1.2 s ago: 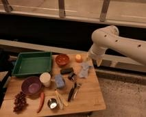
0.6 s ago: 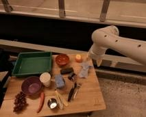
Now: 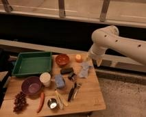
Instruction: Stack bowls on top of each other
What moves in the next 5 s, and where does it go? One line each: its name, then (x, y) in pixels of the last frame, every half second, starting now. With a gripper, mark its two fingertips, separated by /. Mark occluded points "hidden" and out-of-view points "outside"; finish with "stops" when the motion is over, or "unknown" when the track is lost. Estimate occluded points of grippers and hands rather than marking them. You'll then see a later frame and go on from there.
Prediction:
robot's right gripper: (87, 61)/(101, 65) (87, 61)/(101, 65) (82, 60)/(96, 63) (72, 56)/(85, 59) (70, 56)/(82, 58) (68, 55)/(80, 58) (60, 58)/(72, 61) (60, 58)/(70, 61) (63, 57)/(73, 61) (63, 60)/(73, 64) (64, 63)/(70, 64)

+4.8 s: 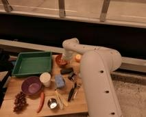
red bowl: (62, 60) (58, 61) (55, 55) (50, 53) (43, 59) (36, 64) (29, 70) (26, 74) (27, 77) (29, 82) (33, 85)
white paper cup: (46, 79) (46, 79) (46, 79) (46, 79) (46, 79) (46, 79) (46, 79) (46, 79) (46, 79) (46, 79) (49, 78)
robot's right gripper: (63, 62)/(71, 65) (65, 62)/(67, 62) (65, 55)/(65, 56) (62, 51)/(62, 51) (54, 59)/(55, 59) (53, 59)/(54, 59) (46, 62)/(47, 62) (35, 70)/(37, 70) (33, 74)/(43, 71) (29, 76)/(44, 71) (29, 72)/(44, 67)

